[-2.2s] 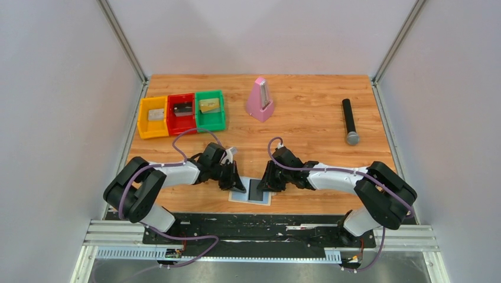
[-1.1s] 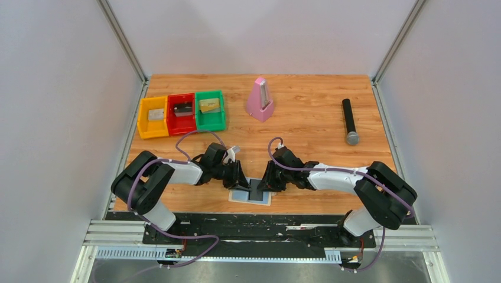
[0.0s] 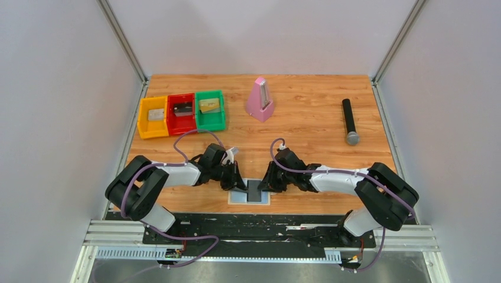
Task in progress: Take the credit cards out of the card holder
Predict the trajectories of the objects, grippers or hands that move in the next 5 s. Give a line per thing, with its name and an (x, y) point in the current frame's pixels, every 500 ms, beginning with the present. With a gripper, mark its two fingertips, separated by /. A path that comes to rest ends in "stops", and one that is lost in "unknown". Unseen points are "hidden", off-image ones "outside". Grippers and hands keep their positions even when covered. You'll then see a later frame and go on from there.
black credit card: (254, 191) (251, 190) (243, 187) (239, 186) (239, 184) (235, 182) (236, 178) (241, 172) (247, 166) (253, 160) (252, 163)
robot's left gripper: (247, 190)/(247, 190) (244, 189)/(244, 189) (237, 185)/(237, 185) (234, 184)/(234, 184) (235, 181)/(235, 181) (235, 179)/(235, 179) (232, 175)/(233, 175) (227, 171)/(231, 169) (232, 169)/(238, 167) (242, 158)/(247, 156) (246, 158)/(246, 158)
robot's right gripper: (259, 187)/(263, 188) (260, 187)/(263, 188) (260, 187)/(264, 188) (257, 181)/(261, 181) (234, 191)/(243, 179) (235, 194)/(243, 183) (242, 183)/(242, 183) (244, 179)/(245, 179) (263, 158)/(264, 157) (261, 163)/(262, 163) (256, 172)/(257, 172)

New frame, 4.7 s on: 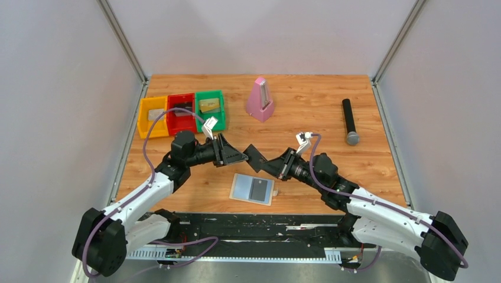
black credit card: (254, 158) (252, 166) (253, 178) (253, 188) (252, 190) (254, 181) (260, 157) (260, 145) (257, 142) (254, 139) (240, 129)
robot's left gripper: (243, 158)/(247, 156) (247, 158)/(247, 158) (249, 169)/(249, 169) (251, 181)/(251, 181) (251, 181)/(251, 181) (246, 166)/(249, 166) (243, 159)/(246, 157) (250, 154)/(253, 151) (251, 152)/(252, 150) (251, 151)/(251, 151) (237, 134)/(237, 134)
robot's right gripper: (259, 165)/(259, 165) (256, 177)/(259, 176) (257, 171)/(263, 166) (251, 174)/(252, 172) (252, 177)/(252, 176) (258, 168)/(258, 168) (271, 150)/(271, 150) (272, 143)/(272, 143) (272, 144)/(272, 144) (272, 144)/(272, 144) (268, 147)/(275, 154)

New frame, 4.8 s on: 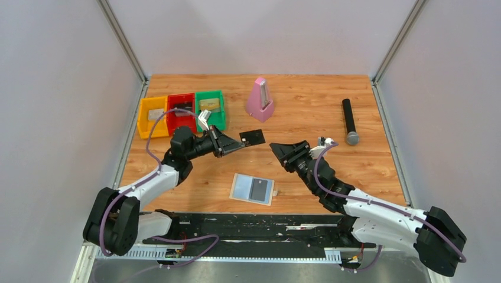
black credit card: (252, 138) (216, 111) (189, 100) (182, 101) (183, 105) (183, 107) (183, 108) (183, 108) (183, 108) hidden (183, 108)
robot's left gripper: (244, 144)/(244, 144) (210, 112)/(210, 112) (179, 100)/(179, 100) (176, 103)/(176, 103) (178, 106)/(178, 106) (177, 105)/(178, 105) (175, 105)/(177, 104) (175, 106)/(177, 105) (188, 106)/(190, 104) (228, 153)/(230, 152) (238, 177)/(240, 177)
robot's right gripper: (271, 144)/(274, 149) (272, 155)/(284, 158) (276, 159)/(291, 157) (278, 155)/(295, 153) (272, 152)/(291, 150) (271, 150)/(290, 148) (272, 149)/(291, 147) (270, 148)/(289, 150) (266, 163)/(281, 165) (268, 174)/(277, 177) (260, 185)/(268, 188)

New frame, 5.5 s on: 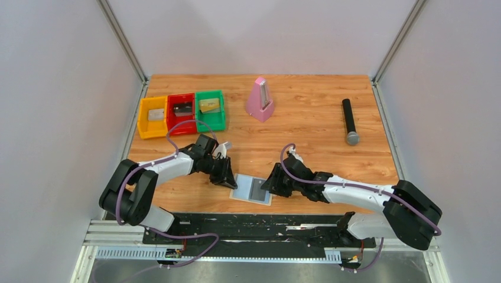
black credit card: (258, 190) (258, 190) (258, 189) (257, 188) (256, 187) (254, 187) (252, 188) (247, 187) stops
robot's left gripper: (235, 187)/(237, 187) (237, 192)/(237, 192) (240, 195)/(240, 195) (241, 196)/(241, 196) (241, 196)/(241, 196) (241, 196)/(241, 196) (239, 194)/(239, 194) (235, 185)/(235, 184) (237, 186)/(237, 186) stops
robot's right gripper: (262, 187)/(269, 191) (261, 187)/(269, 190) (261, 186)/(268, 189) (260, 185)/(267, 188) (257, 184)/(263, 187) (253, 183)/(258, 185) (247, 182)/(252, 183) (242, 181)/(247, 182) (244, 181)/(248, 182) (248, 183)/(252, 184) (250, 184)/(253, 185)

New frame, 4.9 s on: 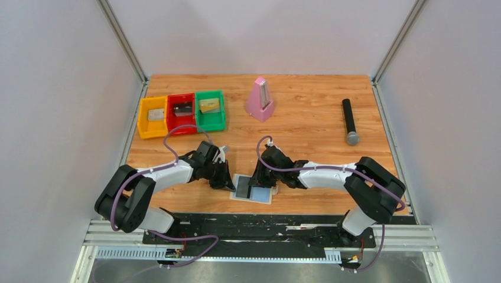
black credit card: (243, 187) (243, 187) (247, 187) (256, 174) (259, 165) (256, 166) (254, 170) (253, 170) (251, 172) (255, 176) (256, 173)
robot's left gripper: (235, 189)/(235, 189) (235, 190)/(235, 190) (235, 190)/(235, 190) (235, 190)/(236, 190) (240, 170)/(245, 168) (243, 174)/(247, 167) (244, 172)/(248, 164) (246, 168)/(246, 168) (247, 170)/(247, 170) (249, 176)/(249, 176) (249, 176)/(249, 176)
robot's right gripper: (249, 183)/(253, 184) (249, 184)/(252, 185) (254, 183)/(254, 184) (260, 181)/(260, 181) (264, 165)/(265, 164) (256, 169)/(257, 169) (254, 171)/(255, 170) (251, 175)/(252, 174) (260, 172)/(268, 164) (263, 171)/(271, 166) (264, 174)/(264, 174)

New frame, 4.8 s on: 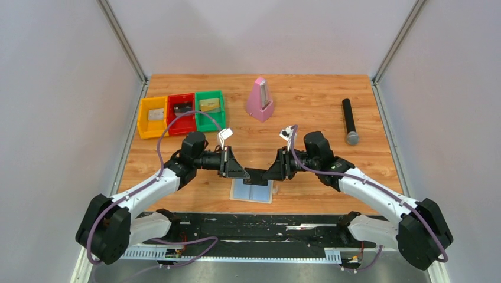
black credit card: (255, 177) (257, 168) (257, 165) (257, 163) (239, 141) (197, 104) (178, 100) (178, 102) (179, 103) stops
robot's left gripper: (250, 176)/(250, 176) (247, 173)/(249, 173) (248, 169)/(249, 169) (247, 166)/(247, 166) (232, 143)/(232, 143) (194, 108)/(194, 108) (172, 102)/(172, 102) (172, 104)/(172, 104) (176, 107)/(176, 107) (178, 107)/(178, 107) (179, 106)/(179, 105)
robot's right gripper: (262, 176)/(265, 175) (267, 166)/(267, 166) (267, 164)/(267, 164) (268, 165)/(268, 165) (271, 166)/(280, 163) (275, 169)/(286, 163) (271, 165)/(284, 161) (269, 161)/(281, 158) stops

